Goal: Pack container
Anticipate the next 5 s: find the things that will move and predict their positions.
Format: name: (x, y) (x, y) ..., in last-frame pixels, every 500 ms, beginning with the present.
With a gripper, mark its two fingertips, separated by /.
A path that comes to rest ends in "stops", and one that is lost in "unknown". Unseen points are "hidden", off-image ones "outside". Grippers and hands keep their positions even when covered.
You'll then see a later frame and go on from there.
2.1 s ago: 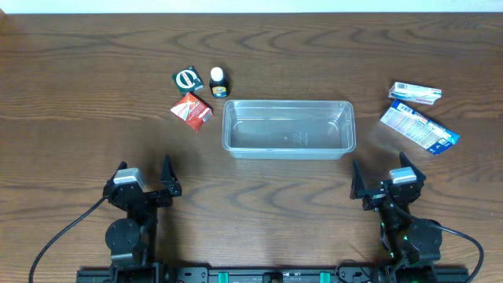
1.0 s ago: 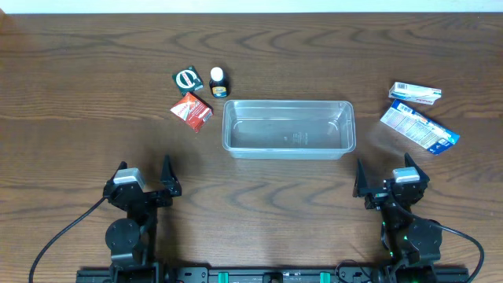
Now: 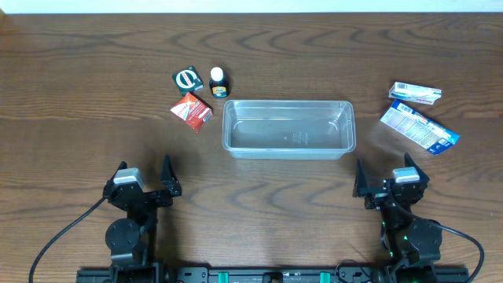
blue Kool Fever box: (420, 127) (420, 127) (420, 127) (420, 127) (420, 127) (420, 128) (421, 124) (394, 115) (326, 119) (317, 123) (310, 125)
robot's right gripper: (360, 160)/(404, 155) (369, 139)/(414, 137) (389, 77)/(434, 76) (395, 100)/(437, 85) (396, 120)/(432, 106) (407, 130)/(433, 122) (422, 127)/(422, 127) (391, 91)/(391, 91) (324, 121)/(324, 121) (312, 121)/(312, 121) (306, 124)/(306, 124)

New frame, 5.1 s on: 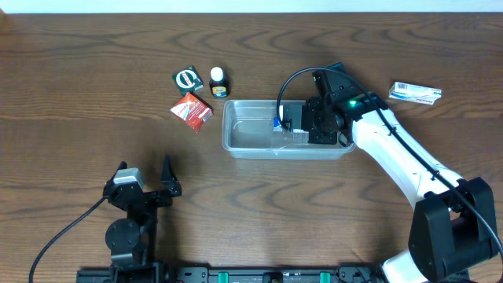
robot's right gripper: (306, 124)/(306, 124) (308, 123)/(308, 123) (311, 126)/(311, 117) (311, 130)/(312, 115) (306, 134)/(308, 113) (296, 132)/(313, 92) (355, 69)/(398, 53) (382, 74)/(419, 81) (413, 48)/(454, 61) (412, 61)/(441, 85) (413, 70)/(430, 101)

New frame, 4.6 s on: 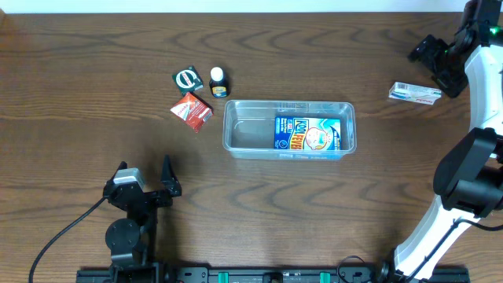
small white box: (415, 93) (415, 93) (415, 96) (415, 99) (413, 97) (373, 72) (326, 80) (312, 106) (310, 121) (315, 121) (319, 119)
robot's right gripper: (414, 60)/(441, 86) (412, 70)/(429, 100) (410, 82)/(423, 108) (416, 95)/(419, 102) (413, 97)/(413, 98) (392, 57)/(392, 57) (317, 86)/(317, 86) (317, 103)/(317, 103) (315, 119)/(315, 119) (318, 120)/(318, 120) (325, 117)/(326, 111)

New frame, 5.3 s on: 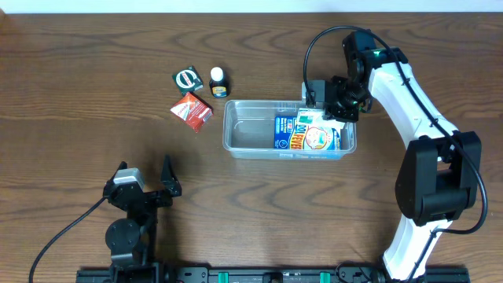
robot's left gripper: (125, 160)/(168, 157) (125, 160)/(168, 157) (125, 160)/(168, 157) (125, 160)/(168, 157) (126, 159)/(169, 157) (140, 152)/(182, 157) (156, 111)/(191, 110) (174, 110)/(202, 97) (180, 113)/(211, 97) (175, 118)/(205, 102) (177, 117)/(206, 101)
robot's right gripper: (325, 117)/(325, 109) (322, 117)/(322, 106) (330, 99)/(336, 55) (393, 53)/(433, 25) (426, 63)/(470, 54) stops

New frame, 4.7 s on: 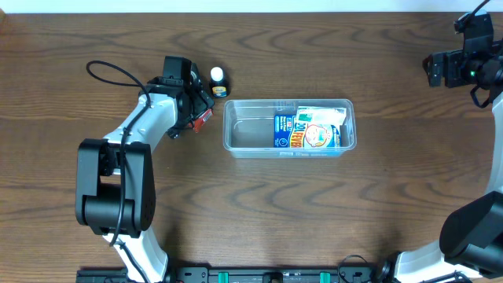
red and white box: (192, 112) (192, 112) (190, 115) (186, 104) (214, 94) (283, 118) hidden hidden hidden hidden hidden
robot's left gripper: (177, 121)/(206, 105) (177, 119)/(207, 103) (182, 120)/(201, 111) (175, 113)/(197, 109) (207, 98)/(227, 108) (281, 112)/(289, 135) (322, 114)/(324, 139) (327, 112)/(328, 137) (329, 109)/(329, 137) (327, 104)/(327, 132) (261, 96)/(288, 132)

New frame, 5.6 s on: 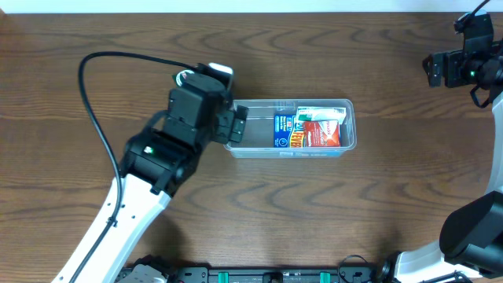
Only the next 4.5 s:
robot's left gripper: (195, 91)/(237, 111) (158, 66)/(202, 75) (144, 60)/(182, 58) (159, 74)/(193, 67) (166, 80)/(197, 71) (169, 83)/(200, 75) (173, 86)/(196, 81) (171, 97)/(195, 93) (169, 91)/(193, 93) (168, 89)/(192, 91)

